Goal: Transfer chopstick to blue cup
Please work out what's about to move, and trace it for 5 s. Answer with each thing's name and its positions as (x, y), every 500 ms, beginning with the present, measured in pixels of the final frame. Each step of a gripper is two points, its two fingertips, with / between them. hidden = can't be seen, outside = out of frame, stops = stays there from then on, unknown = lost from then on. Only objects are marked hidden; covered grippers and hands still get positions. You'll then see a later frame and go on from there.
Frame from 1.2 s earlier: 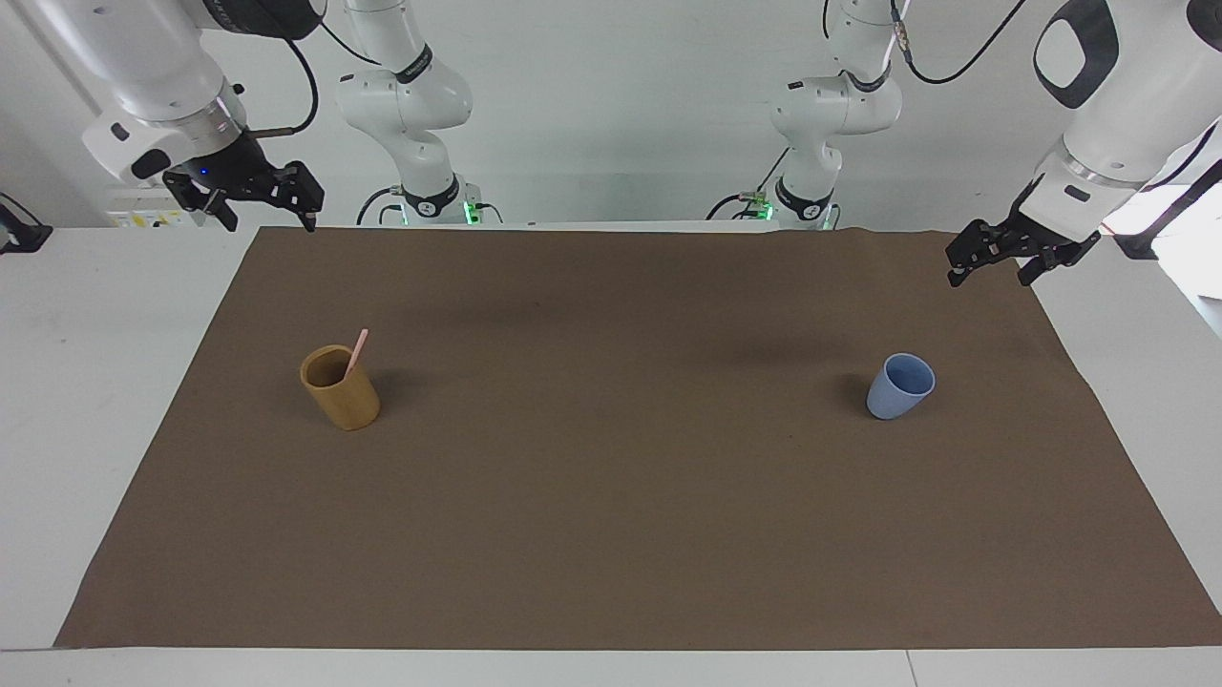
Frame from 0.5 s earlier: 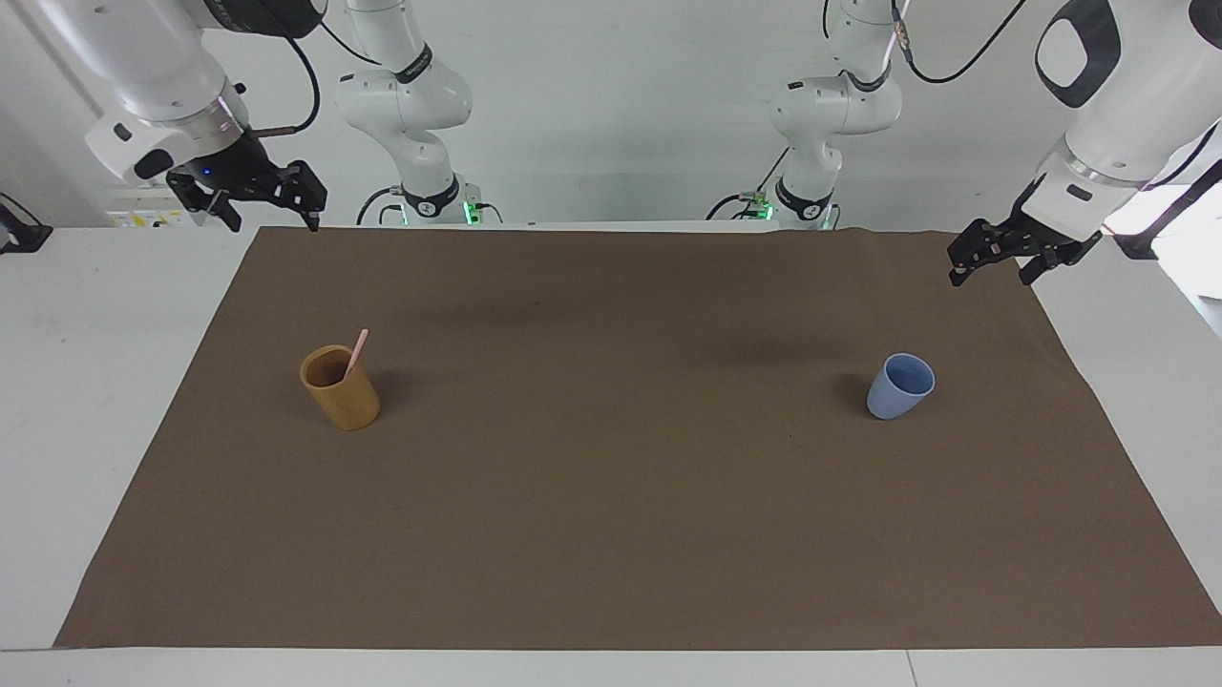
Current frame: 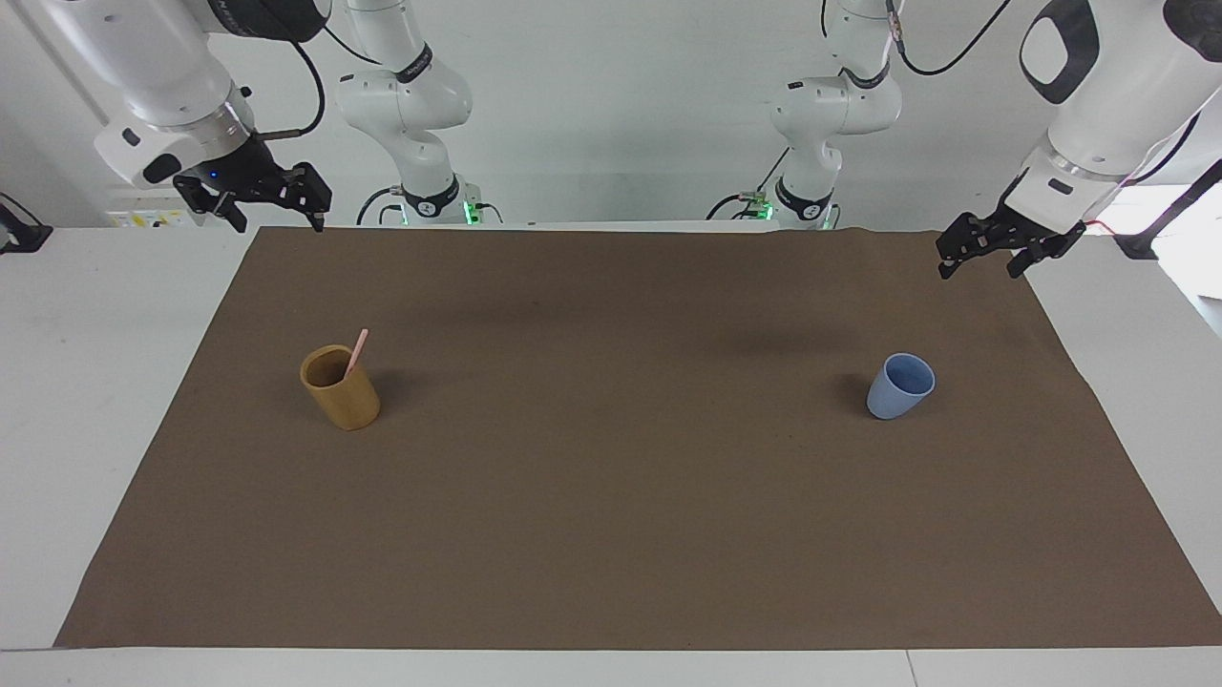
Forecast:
blue cup: (899, 385) (899, 385) (900, 385) (885, 382) (760, 363) (694, 363) (687, 374) stops
pink chopstick: (348, 370) (348, 370) (348, 370) (348, 370) (348, 370) (348, 370) (348, 371) (347, 370) (336, 356) (332, 302) (449, 270)
robot's left gripper: (948, 277)/(1012, 275) (915, 365)/(967, 360) (904, 382)/(942, 379) (913, 380)/(915, 380) (765, 361)/(767, 361) (704, 366)/(707, 366) (689, 370)/(722, 367) (699, 342)/(752, 336) (854, 324)/(911, 315) (946, 287)/(1009, 282) (948, 282)/(1010, 277)
robot's right gripper: (248, 228)/(320, 228) (303, 296)/(369, 294) (332, 348)/(393, 337) (337, 344)/(380, 333) (350, 344)/(380, 336) (350, 347)/(374, 341) (353, 346)/(370, 342) (343, 345)/(353, 342) (324, 330)/(332, 328) (295, 274)/(305, 271) (435, 225)/(445, 223)

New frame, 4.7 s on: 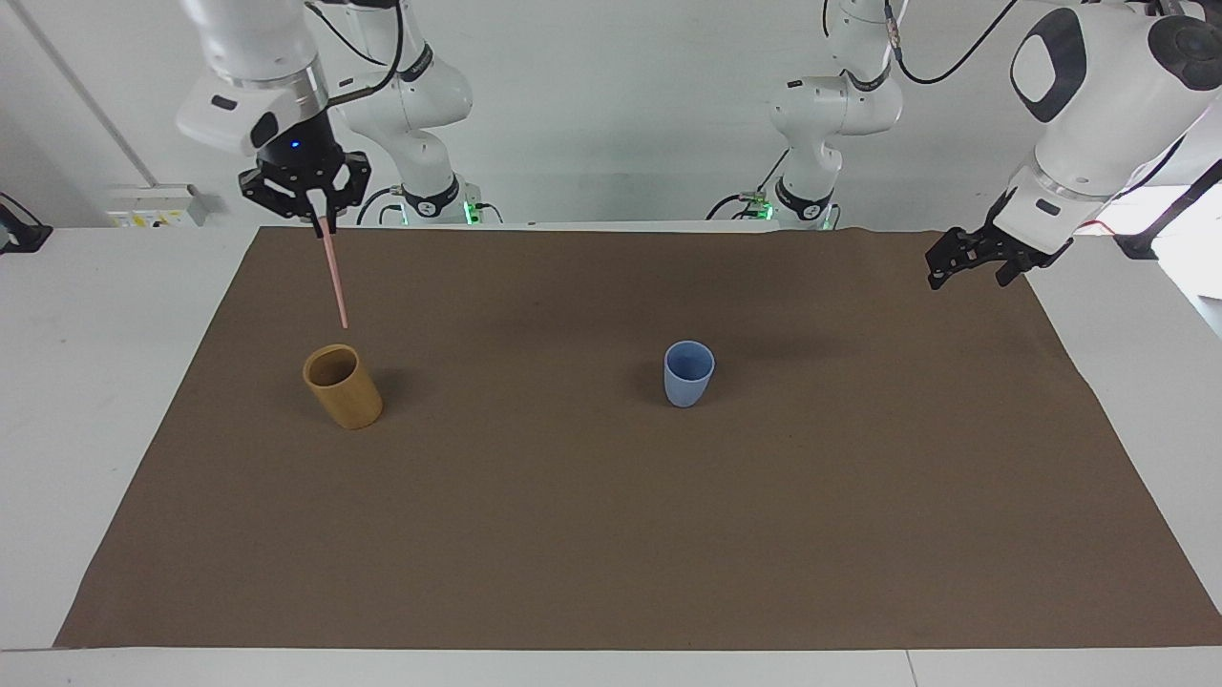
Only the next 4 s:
pink chopstick: (334, 269) (555, 271) (681, 280) (712, 292) (702, 317) (693, 338) stops
robot's left gripper: (939, 283)/(1001, 278) (957, 281)/(1019, 275) (976, 281)/(1038, 274) (975, 281)/(1037, 274) (970, 282)/(1029, 274) stops
robot's right gripper: (321, 235)/(332, 233) (544, 225)/(553, 224) (705, 242)/(713, 241) (714, 254)/(723, 253) (701, 268)/(711, 267) (652, 265)/(712, 263) (376, 244)/(456, 246) (187, 240)/(265, 247) (228, 237)/(301, 240)

